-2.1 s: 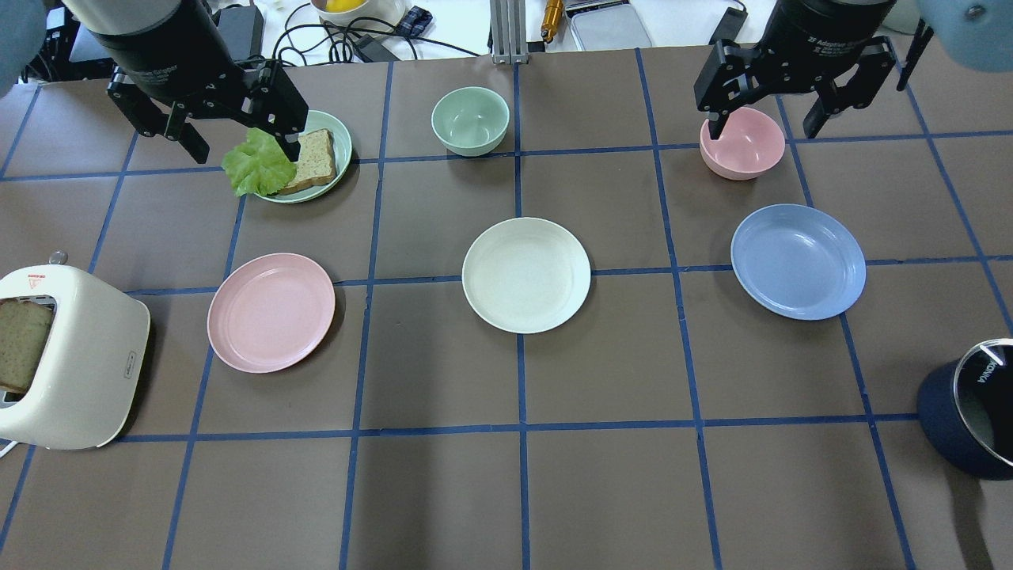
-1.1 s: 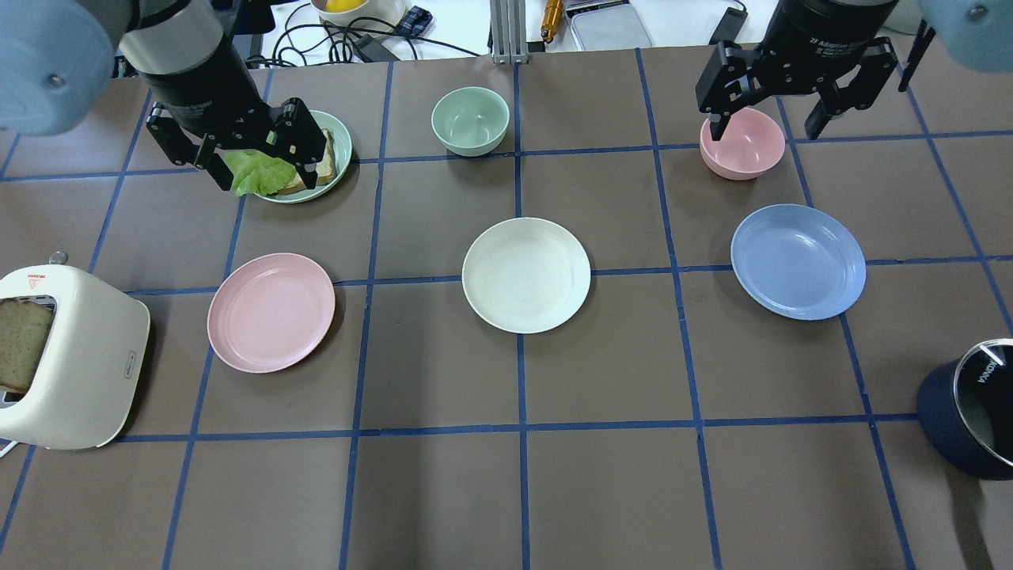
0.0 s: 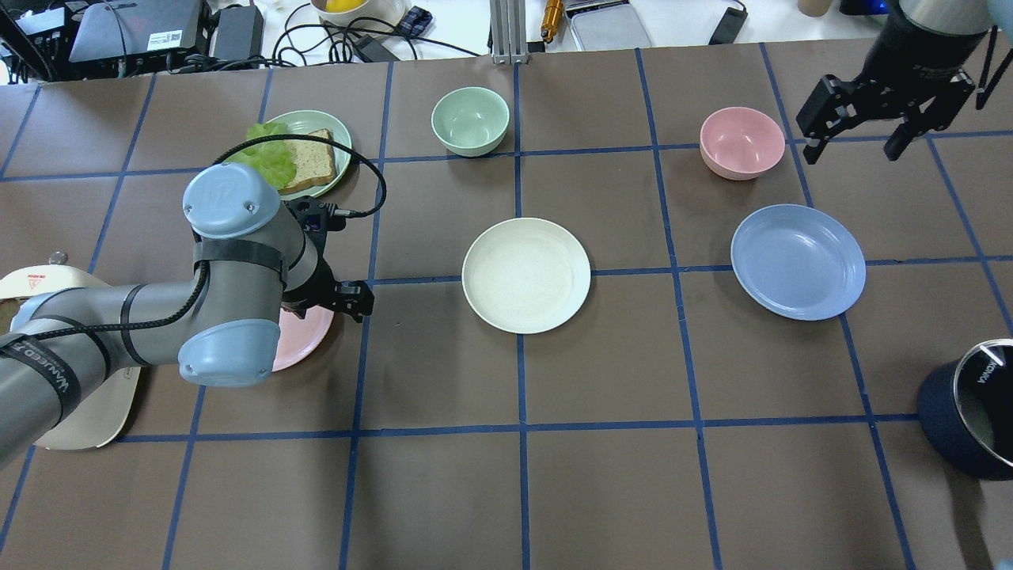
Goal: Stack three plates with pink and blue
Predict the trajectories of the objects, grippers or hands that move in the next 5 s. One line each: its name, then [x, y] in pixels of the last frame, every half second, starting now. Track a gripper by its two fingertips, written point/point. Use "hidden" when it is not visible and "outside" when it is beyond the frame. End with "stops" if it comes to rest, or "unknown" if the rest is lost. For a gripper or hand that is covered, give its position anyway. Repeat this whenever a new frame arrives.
pink plate: [271, 312] [271, 312] [269, 309] [265, 302] [274, 281] [313, 243] [377, 218] [450, 216] [521, 250] [524, 272] [519, 269]
blue plate: [798, 261] [798, 261] [798, 261] [798, 261] [798, 261] [798, 261] [797, 258] [797, 249] [832, 209] [837, 195] [836, 195]
robot's left gripper: [305, 311]/[360, 314] [311, 316]/[352, 321] [310, 311]/[343, 319] [322, 310]/[325, 310] [322, 293]/[325, 294] [364, 259]/[366, 260] [438, 231]/[441, 232] [529, 233]/[532, 234] [584, 255]/[587, 256] [585, 273]/[588, 273] [579, 271]/[582, 272]
robot's right gripper: [810, 159]/[885, 156] [846, 186]/[907, 181] [845, 206]/[900, 200] [837, 228]/[889, 223] [837, 239]/[887, 234] [840, 244]/[877, 241] [852, 246]/[855, 246] [864, 232]/[867, 232] [905, 190]/[908, 190] [908, 180]/[910, 180] [906, 181]/[909, 181]

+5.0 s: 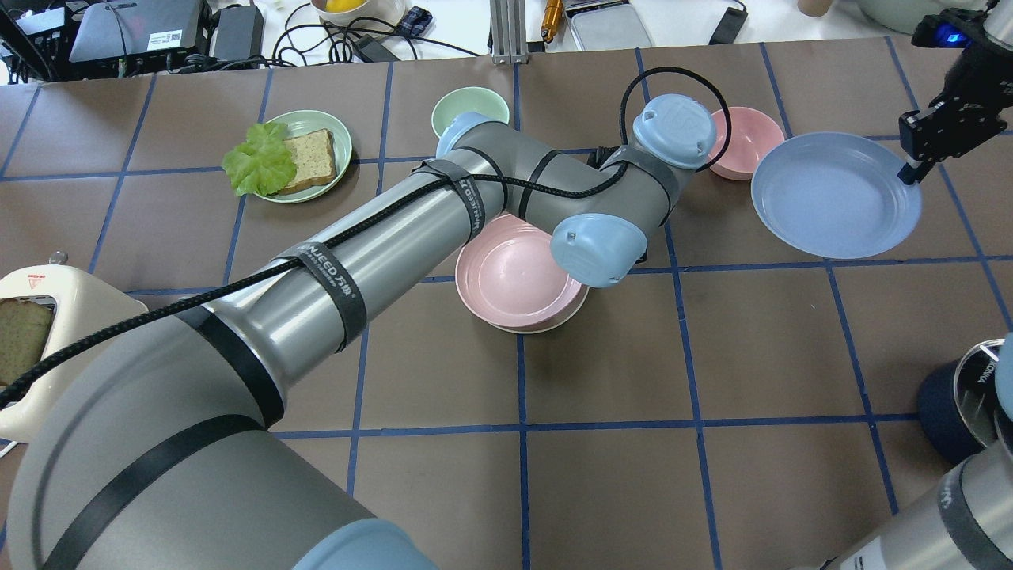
blue plate: [836, 195] [833, 195] [825, 195] [815, 195] [799, 199] [712, 207] [625, 216] [569, 245] [528, 271] stops
robot's left gripper: [580, 270]/[582, 271] [581, 261]/[584, 262] [576, 262]/[586, 264] [557, 240]/[614, 250] [524, 171]/[587, 185] [429, 109]/[498, 122] [313, 98]/[392, 104] [234, 123]/[314, 118] [207, 176]/[283, 171] [206, 180]/[280, 181] [213, 162]/[288, 167]
robot's right gripper: [906, 181]/[908, 181] [902, 180]/[904, 180] [888, 179]/[891, 178] [884, 180]/[887, 180] [849, 194]/[852, 194] [764, 208]/[767, 208] [652, 216]/[655, 216] [598, 252]/[601, 252] [587, 263]/[599, 263] [576, 204]/[635, 204] [661, 114]/[742, 114]

